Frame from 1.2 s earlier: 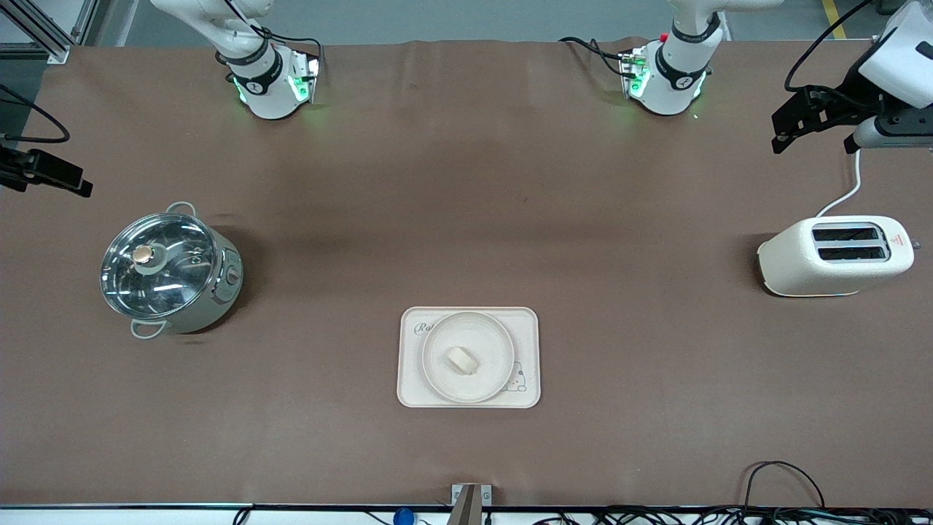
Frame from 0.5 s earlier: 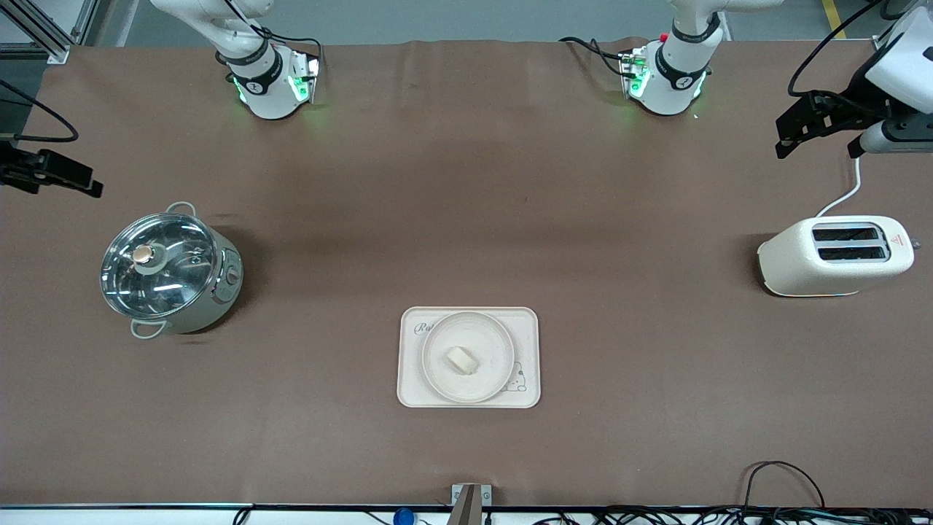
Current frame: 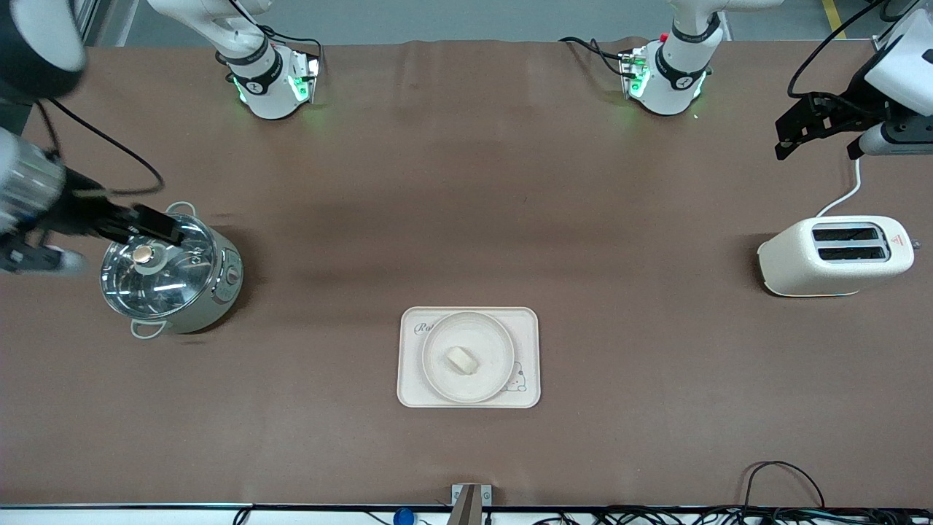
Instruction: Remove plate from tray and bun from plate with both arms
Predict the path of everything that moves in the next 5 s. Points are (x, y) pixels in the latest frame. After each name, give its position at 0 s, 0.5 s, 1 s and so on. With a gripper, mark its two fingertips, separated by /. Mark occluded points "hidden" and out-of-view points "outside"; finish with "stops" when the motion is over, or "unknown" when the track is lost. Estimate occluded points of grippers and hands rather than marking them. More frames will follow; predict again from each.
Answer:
round cream plate: (468, 356) (468, 356) (468, 356) (468, 356) (466, 355) (465, 354) (469, 341) (473, 324) (476, 301) (474, 261) (468, 261)
small pale bun: (461, 360) (461, 360) (461, 360) (460, 360) (459, 359) (458, 358) (461, 344) (466, 328) (469, 305) (468, 265) (463, 265)
robot's left gripper: (780, 156)/(846, 155) (775, 161)/(841, 161) (768, 174)/(832, 173) (765, 178)/(828, 177) (757, 177)/(819, 178) (751, 175)/(813, 177) (749, 174)/(812, 176) (737, 181)/(799, 184) (684, 202)/(742, 204) (629, 229)/(683, 228) (559, 252)/(605, 243)
robot's right gripper: (128, 237)/(177, 239) (313, 319)/(351, 329) (394, 335)/(426, 344) (416, 342)/(437, 347) (417, 342)/(433, 346) (424, 344)/(425, 344) (423, 344)/(425, 345) (429, 335)/(430, 335) (435, 286)/(436, 286) (433, 256)/(435, 256) (428, 256)/(430, 256)

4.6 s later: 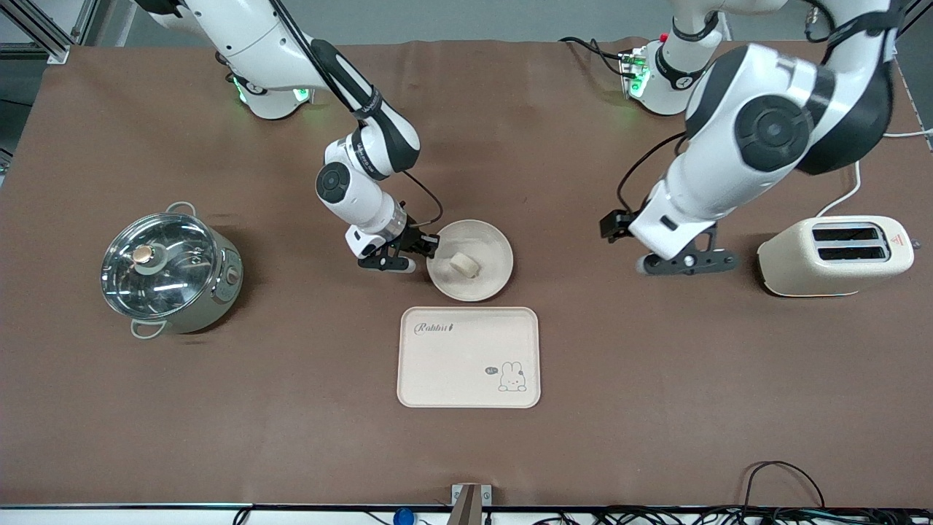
small pale bun: (464, 265) (462, 265) (462, 265) hidden hidden hidden hidden hidden (646, 335) stops
robot's left gripper: (612, 238)/(663, 235) (538, 253)/(582, 241) (485, 255)/(520, 233) (455, 268)/(480, 244) (449, 280)/(471, 257) (456, 276)/(467, 264) (469, 284)/(476, 277) (580, 337)/(588, 329) (635, 344)/(645, 336) (642, 354)/(668, 334) (683, 333)/(726, 310)
robot's right gripper: (430, 256)/(431, 256) (425, 256)/(432, 256) (401, 254)/(431, 257) (339, 236)/(374, 238) (196, 212)/(241, 212) (66, 186)/(123, 184) (33, 179)/(94, 176) (28, 168)/(92, 167) (20, 165)/(86, 166) stops

